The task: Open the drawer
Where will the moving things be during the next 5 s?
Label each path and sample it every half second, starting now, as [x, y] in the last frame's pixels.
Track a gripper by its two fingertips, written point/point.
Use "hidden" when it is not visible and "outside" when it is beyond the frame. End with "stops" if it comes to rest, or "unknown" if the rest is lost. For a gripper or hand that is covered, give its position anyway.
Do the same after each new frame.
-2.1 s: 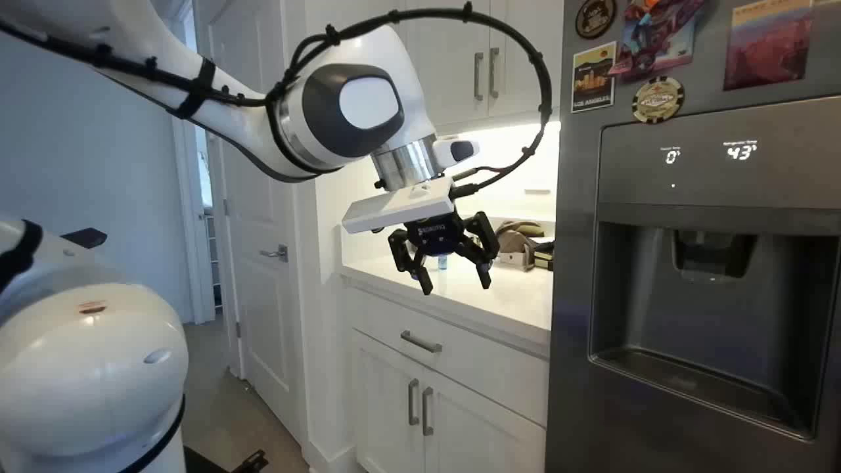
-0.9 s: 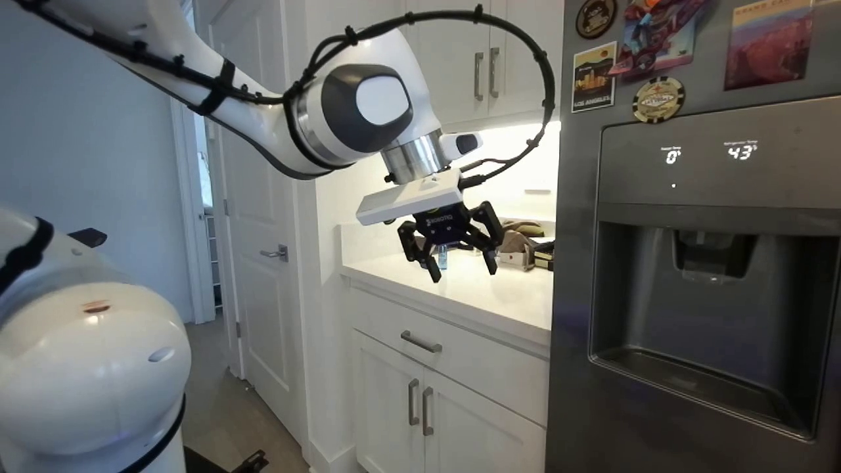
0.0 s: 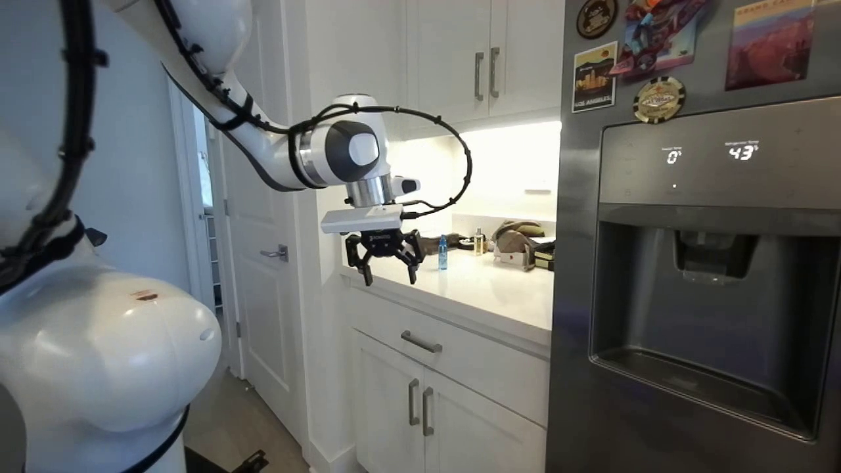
gripper: [413, 281]/[372, 283] [382, 283]/[341, 286] [372, 283]/[336, 281] [346, 294]/[323, 286] [344, 301]/[335, 287] [362, 301]/[361, 282] [362, 301]/[363, 281] [366, 317]/[378, 294] [371, 334]/[386, 311] [386, 338]/[400, 317] [398, 345]/[413, 323]

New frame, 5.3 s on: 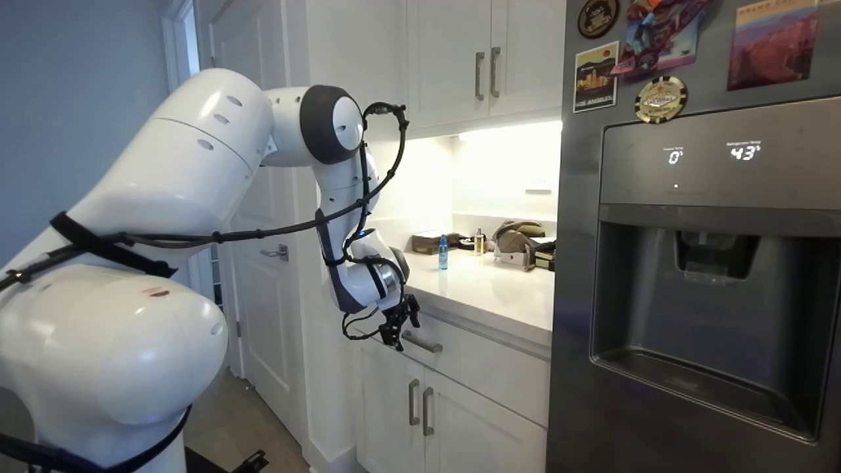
white drawer with metal handle: [448, 351] [448, 351] [448, 351] [448, 351] [448, 351] [448, 351] [446, 354] [438, 363] [427, 374] [421, 381] [418, 384]
gripper: [400, 349]/[415, 327] [400, 356]/[415, 335] [405, 360]/[420, 338] [409, 358]/[419, 343] [417, 347]/[419, 344] [417, 347]/[419, 344] [413, 349]/[416, 345] [396, 358]/[398, 354] [361, 375]/[364, 370] [346, 382]/[350, 378] [342, 385]/[345, 380]

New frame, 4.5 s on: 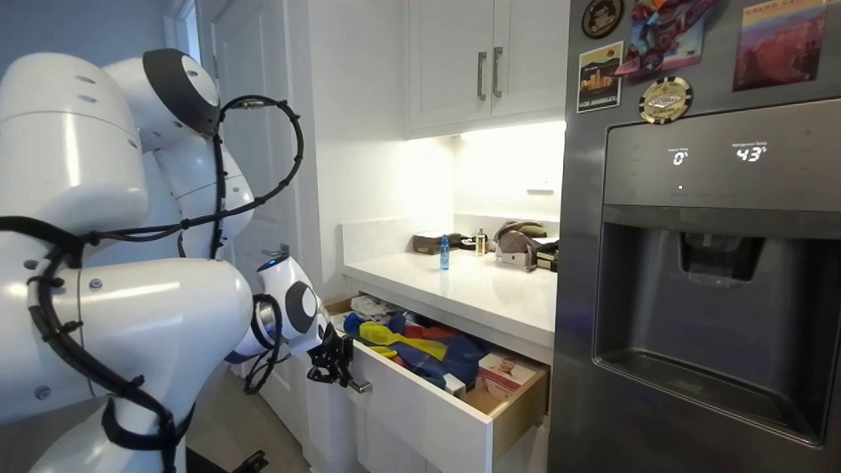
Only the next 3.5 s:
gripper: [346, 383]/[349, 378] [342, 385]/[345, 380] [341, 385]/[345, 380] [347, 391]/[360, 373] [348, 382]/[369, 353] [343, 361]/[362, 334] [352, 323]/[366, 297] [364, 281]/[374, 252]

